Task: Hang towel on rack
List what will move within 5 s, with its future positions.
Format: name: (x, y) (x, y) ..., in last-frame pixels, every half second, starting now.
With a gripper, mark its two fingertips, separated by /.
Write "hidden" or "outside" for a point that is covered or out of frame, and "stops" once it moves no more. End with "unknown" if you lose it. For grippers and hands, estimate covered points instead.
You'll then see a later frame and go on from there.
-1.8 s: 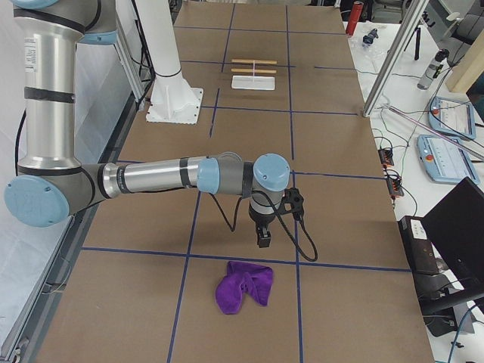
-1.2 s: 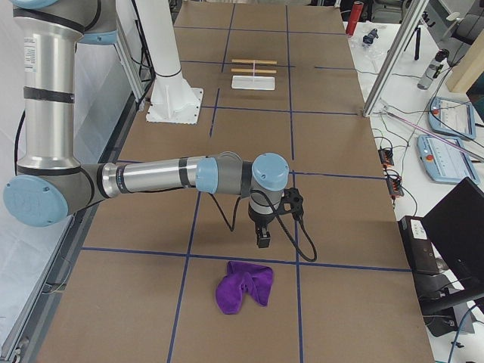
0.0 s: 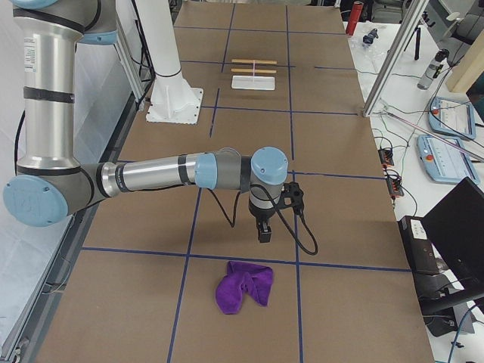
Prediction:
purple towel: (244, 286) (244, 286) (244, 286) (244, 286) (244, 286) (244, 285) (251, 251) (258, 216) (265, 167) (268, 121) (266, 100)
robot's left gripper: outside outside outside outside outside outside outside outside (285, 3)/(283, 6) (283, 19)/(286, 19) (274, 40)/(282, 39)
robot's right gripper: (257, 212)/(262, 238) (255, 211)/(260, 237) (248, 240)/(250, 267) (244, 265)/(245, 290) (239, 270)/(240, 292) (242, 274)/(242, 281) (250, 265)/(250, 265) (263, 206)/(263, 207) (272, 134)/(272, 134) (275, 79)/(274, 79) (267, 51)/(267, 52)

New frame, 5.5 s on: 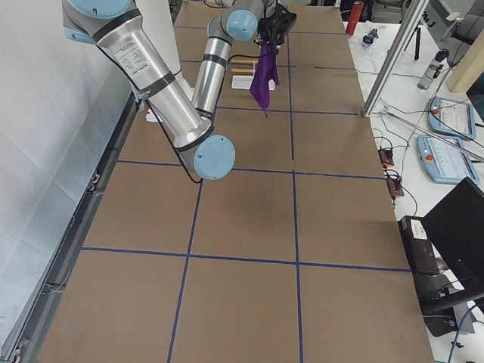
purple towel: (264, 77) (270, 70) (271, 67) (271, 64) (271, 62) (272, 63) (272, 70) (273, 77) (272, 80) (270, 75) (267, 69)
robot's left gripper: (262, 55)/(275, 55) (262, 62)/(276, 62) (261, 67)/(276, 68) (259, 68)/(273, 68) (260, 70)/(271, 70) (264, 71)/(265, 71) (266, 71)/(267, 71) (273, 68)/(273, 68) (271, 60)/(272, 60) (264, 53)/(264, 53) (265, 46)/(265, 47)
robot's right gripper: (269, 45)/(269, 45) (274, 39)/(274, 40) (276, 33)/(275, 34) (276, 32)/(276, 32) (276, 31)/(276, 31) (275, 29)/(275, 29) (279, 35)/(274, 40) (289, 44)/(272, 62) (291, 53)/(275, 71) (293, 56)/(276, 73) (294, 56)/(278, 74)

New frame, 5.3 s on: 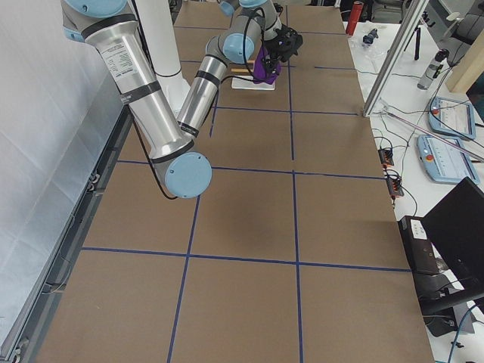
robot's left gripper: (266, 47)/(267, 47) (267, 50)/(270, 51) (265, 47)/(272, 50) (276, 32)/(279, 38) (285, 9)/(284, 16) outside outside outside stops
robot's right gripper: (294, 56)/(278, 74) (295, 56)/(278, 74) (294, 64)/(278, 82) (287, 103)/(275, 120) (279, 151)/(273, 170) (266, 198)/(268, 222) (250, 227)/(253, 254) (245, 229)/(246, 257) (242, 232)/(244, 260) (245, 236)/(247, 263) (250, 236)/(253, 263)

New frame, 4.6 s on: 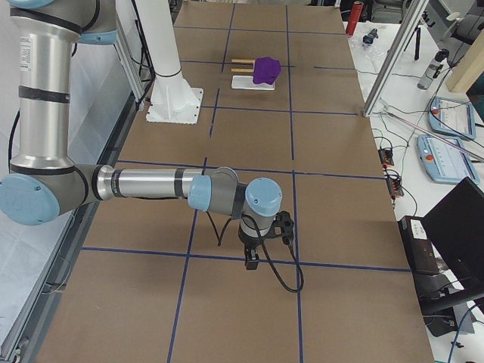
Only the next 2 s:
robot's right gripper: (246, 236)/(248, 264) (251, 235)/(254, 263) (254, 233)/(256, 260) (256, 228)/(258, 254) (256, 225)/(258, 251)

